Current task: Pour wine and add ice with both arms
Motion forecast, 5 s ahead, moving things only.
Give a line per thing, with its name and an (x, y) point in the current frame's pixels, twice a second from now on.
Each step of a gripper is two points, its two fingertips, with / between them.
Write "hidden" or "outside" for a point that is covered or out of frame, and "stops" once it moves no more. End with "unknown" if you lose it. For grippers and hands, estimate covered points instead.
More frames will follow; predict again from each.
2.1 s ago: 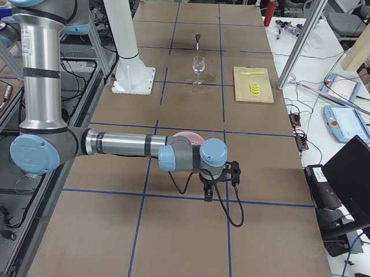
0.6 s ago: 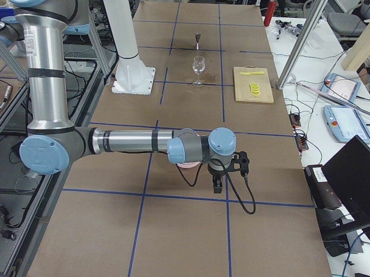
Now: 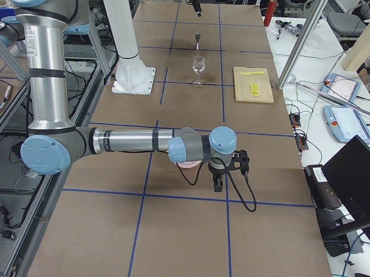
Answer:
robot's left gripper: (200, 13)/(199, 17) (190, 21)/(190, 26) (182, 27)/(183, 33) (182, 29)/(184, 35) (185, 35)/(187, 41) (188, 38)/(190, 44) (190, 37)/(192, 44) (194, 38)/(197, 45) (198, 37)/(201, 43) (199, 40)/(201, 46) (199, 40)/(201, 46)
robot's right gripper: (216, 167)/(217, 187) (215, 166)/(216, 186) (218, 158)/(218, 177) (219, 140)/(217, 159) (215, 133)/(212, 151) (209, 125)/(205, 141) stops

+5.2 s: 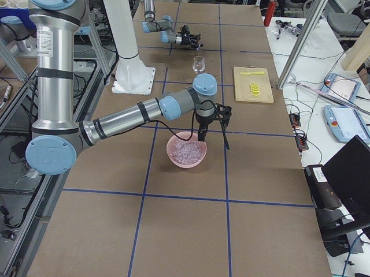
steel jigger: (198, 42) (198, 42) (198, 42) (198, 42) (198, 41) (198, 40) (197, 38) (198, 34) (202, 33) (206, 31) (207, 32)
robot's left gripper: (199, 40)/(201, 46) (199, 40)/(201, 46) (199, 40)/(201, 45) (200, 41)/(201, 44) (199, 42)/(201, 45) (199, 42)/(200, 45) (199, 39)/(200, 40) (201, 36)/(201, 37) (205, 36)/(205, 37) (209, 32)/(209, 34) (211, 32)/(212, 34)

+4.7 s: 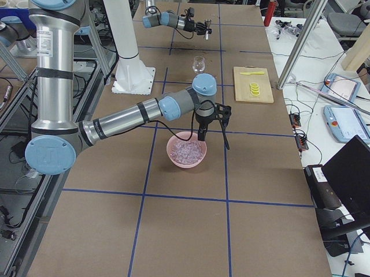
steel jigger: (207, 30) (207, 34) (207, 38) (206, 41) (206, 41) (205, 41) (204, 42) (203, 43) stops
robot's left gripper: (210, 32)/(210, 33) (211, 34)/(211, 36) (211, 40)/(210, 42) (210, 45)/(209, 47) (210, 44)/(209, 47) (211, 43)/(210, 46) (210, 45)/(209, 48) (209, 45)/(208, 48) (207, 46)/(206, 49) (208, 45)/(206, 48) (208, 43)/(207, 46)

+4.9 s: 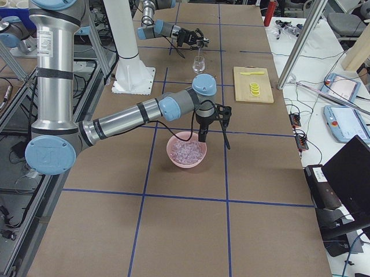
steel jigger: (201, 43) (201, 42) (200, 42) (200, 42) (199, 37) (199, 36) (202, 35) (205, 33) (208, 31) (208, 28) (207, 25)
robot's left gripper: (208, 43)/(207, 46) (207, 41)/(206, 44) (206, 40)/(205, 43) (205, 40)/(205, 43) (205, 36)/(204, 39) (205, 37)/(204, 41) (207, 38)/(206, 41) (210, 35)/(209, 38) (212, 33)/(211, 36) (211, 31)/(211, 33) (210, 26)/(209, 28)
robot's right gripper: (207, 125)/(203, 141) (207, 125)/(203, 141) (207, 125)/(203, 141) (207, 125)/(203, 141) (207, 125)/(204, 141) (208, 126)/(204, 142) (207, 127)/(204, 142) (201, 130)/(199, 146) (195, 132)/(193, 147) (189, 134)/(188, 148) (184, 140)/(183, 154)

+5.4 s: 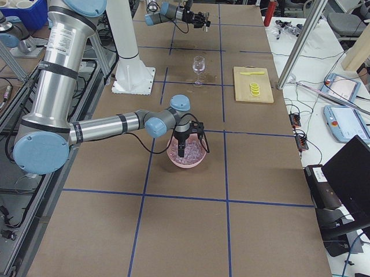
steel jigger: (206, 22) (206, 22) (206, 22) (205, 24) (204, 28) (202, 31) (200, 34) (198, 37) stops
clear ice cube: (182, 156) (182, 153) (183, 147) (185, 137) (188, 127) (191, 117) (194, 110) (196, 104) (199, 99) (200, 95) (201, 89)
robot's left gripper: (209, 24)/(209, 26) (209, 24)/(208, 26) (209, 24)/(208, 26) (207, 26)/(207, 28) (207, 31)/(206, 33) (206, 33)/(206, 35) (200, 38)/(200, 39) (199, 40)/(198, 41) stops
robot's right gripper: (183, 144)/(182, 156) (183, 148)/(183, 154) (183, 145)/(183, 148) (186, 134)/(186, 137) (190, 123)/(190, 127) (193, 113)/(193, 116) (196, 104)/(196, 108) (199, 99)/(199, 102) (201, 94)/(201, 98) (202, 91)/(202, 94) (203, 85)/(204, 88)

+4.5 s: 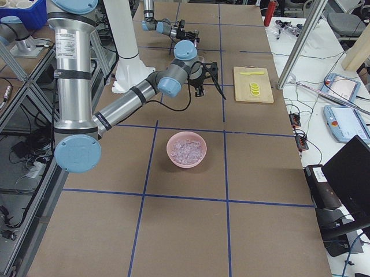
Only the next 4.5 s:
clear ice cube: (200, 96) (201, 90) (202, 86) (202, 83) (202, 81) (203, 79) (203, 73) (203, 65) (202, 62) (200, 59)
robot's left gripper: (198, 40)/(198, 42) (198, 40)/(198, 43) (197, 40)/(197, 44) (195, 40)/(194, 46) (192, 39)/(191, 45) (187, 40)/(185, 46) (182, 37)/(179, 43) (178, 35)/(174, 40) (172, 32)/(169, 38) (169, 28)/(165, 34)
robot's right gripper: (202, 91)/(202, 95) (203, 85)/(203, 89) (204, 79)/(204, 82) (204, 77)/(204, 81) (204, 77)/(204, 80) (204, 74)/(204, 77) (205, 68)/(206, 71) (204, 59)/(204, 63) (202, 54)/(203, 57) (201, 53)/(202, 56)

